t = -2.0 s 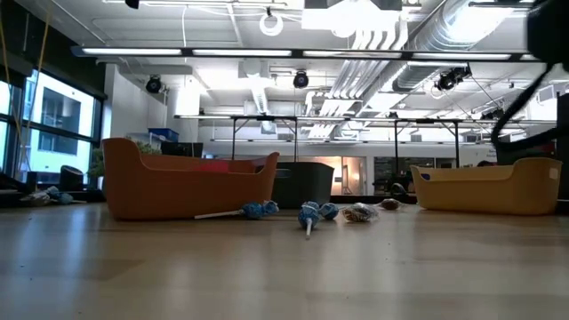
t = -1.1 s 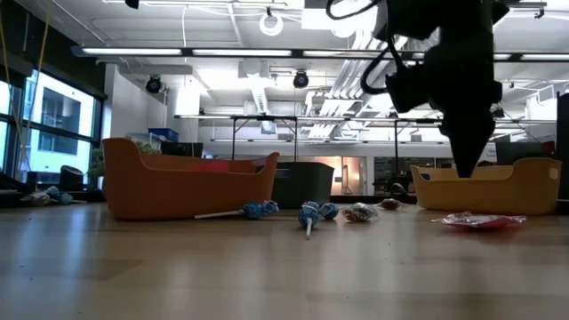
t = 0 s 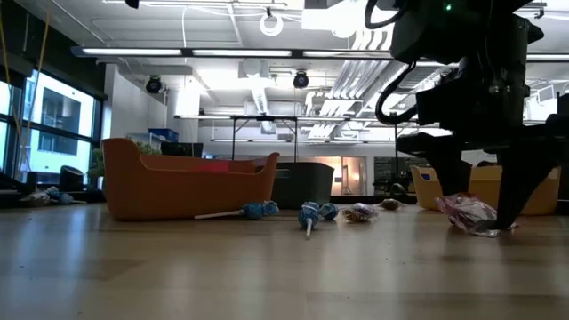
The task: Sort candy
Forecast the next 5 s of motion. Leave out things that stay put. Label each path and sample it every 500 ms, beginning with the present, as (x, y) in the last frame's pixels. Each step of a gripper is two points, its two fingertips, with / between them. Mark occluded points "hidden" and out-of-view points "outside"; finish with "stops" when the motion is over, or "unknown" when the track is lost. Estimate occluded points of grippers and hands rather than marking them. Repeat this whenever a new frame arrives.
red candy packet: (473, 216) (373, 156) (237, 77) hidden hidden hidden hidden hidden hidden hidden hidden
robot's left gripper: outside outside outside outside (141, 120)/(162, 118) (143, 179)/(167, 177) (129, 187)/(153, 187) (126, 202)/(150, 203) (147, 197)/(151, 197) (228, 131)/(231, 129) (282, 131)/(290, 128)
robot's right gripper: (505, 250)/(464, 241) (376, 167)/(375, 167) (232, 89)/(233, 90) (226, 78)/(237, 92) (275, 80)/(286, 92) (281, 84)/(292, 96) (284, 88)/(295, 100) (284, 88)/(296, 101) (302, 73)/(311, 86) (343, 26)/(353, 38) (349, 21)/(359, 35)

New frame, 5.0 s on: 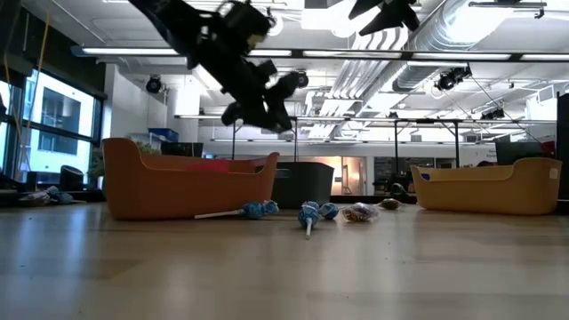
clear-wrapped brown candy: (389, 204) (389, 204) (389, 204) (389, 204) (389, 204) (381, 199) (335, 127) (294, 130) hidden hidden hidden
robot's left gripper: (282, 131)/(290, 128) (287, 141)/(304, 129) (268, 37)/(278, 16) (246, 11)/outside (247, 13)/outside outside outside outside (153, 65)/(169, 53) (112, 133)/(118, 139) (40, 184)/(44, 190)
robot's right gripper: (349, 21)/(359, 35) (360, 41)/(373, 54) (367, 152)/(381, 153) (386, 196)/(395, 192) (387, 214)/(396, 210) (381, 201)/(382, 200) (329, 129)/(333, 130) (288, 121)/(298, 129) (287, 122)/(300, 132) stops

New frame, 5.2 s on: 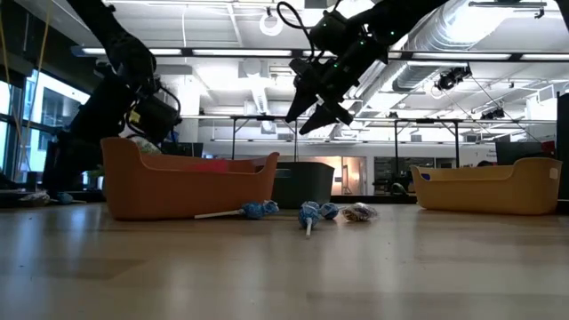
clear-wrapped brown candy: (36, 199) (36, 201) (36, 201) (48, 202) (48, 201) (48, 201) (48, 201) (46, 202) (47, 202) (49, 202) (100, 177)
robot's left gripper: (44, 186)/(48, 193) (30, 192)/(38, 199) (37, 199)/(49, 205) (59, 206)/(72, 210) (84, 178)/(91, 182) (32, 186)/(31, 191) (47, 196)/(44, 199) (51, 198)/(48, 201) (40, 202)/(43, 207) (33, 207)/(38, 212) (77, 190)/(79, 191)

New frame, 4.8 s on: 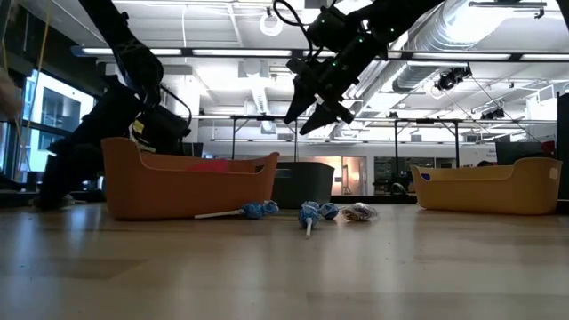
clear-wrapped brown candy: (51, 202) (173, 140) (279, 117) (284, 128) (302, 138) hidden hidden hidden hidden hidden hidden
clear-wrapped brown candy: (359, 212) (359, 212) (359, 212) (359, 212) (359, 212) (359, 212) (359, 212) (359, 212) (360, 209) (334, 141) hidden
robot's left gripper: (45, 207)/(46, 208) (158, 147)/(160, 146) (282, 115)/(285, 111) (286, 139)/(300, 123) (294, 119)/(307, 112) (268, 127)/(280, 120) (242, 52)/(252, 28) (235, 14)/outside (232, 3)/outside outside outside
robot's right gripper: (286, 123)/(300, 133) (289, 92)/(300, 105) (315, 23)/(323, 40) (323, 24)/(332, 41) (325, 50)/(335, 66) (322, 80)/(333, 96) (409, 118)/(397, 135) (377, 197)/(351, 191) (377, 225)/(358, 219) (338, 127)/(333, 127) (300, 118)/(304, 118)

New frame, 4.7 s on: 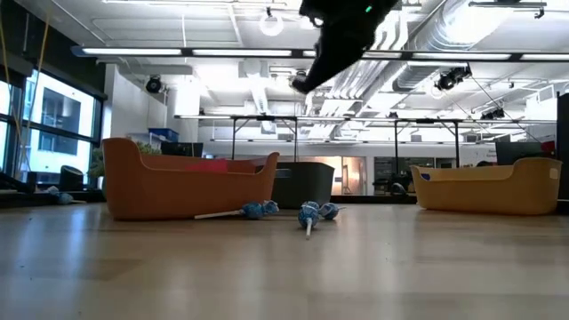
clear-wrapped brown candy: hidden hidden hidden hidden hidden hidden hidden hidden (15, 218) (23, 199) (44, 151)
robot's left gripper: outside (178, 5)/outside (118, 46)/outside outside outside outside outside outside (17, 146)/outside outside (9, 222)/(5, 229)
robot's right gripper: (305, 94)/(304, 94) (297, 117)/(305, 119) (303, 110)/(311, 114) (310, 115)/(316, 119) (311, 116)/(317, 120) stops

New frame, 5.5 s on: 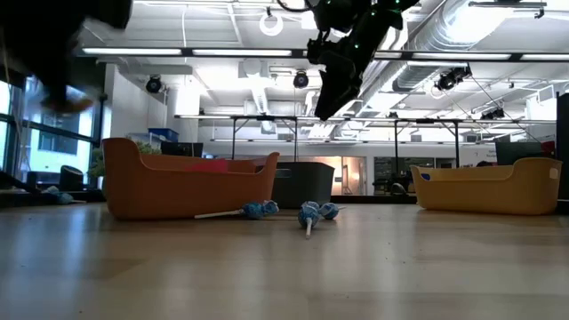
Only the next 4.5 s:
clear-wrapped brown candy: (64, 103) (200, 100) hidden hidden hidden hidden hidden hidden hidden hidden
robot's left gripper: (65, 111)/(66, 109) (238, 56)/(238, 56) (281, 124)/(284, 121) (227, 79)/(230, 58) outside outside outside outside outside (223, 66)/(225, 64)
robot's right gripper: (318, 115)/(323, 119) (328, 60)/(338, 72) (328, 56)/(341, 69) (329, 58)/(340, 69) (331, 65)/(339, 75) (329, 68)/(338, 77) (329, 68)/(338, 77) (330, 68)/(338, 77) (332, 71)/(341, 79) (335, 75)/(345, 82)

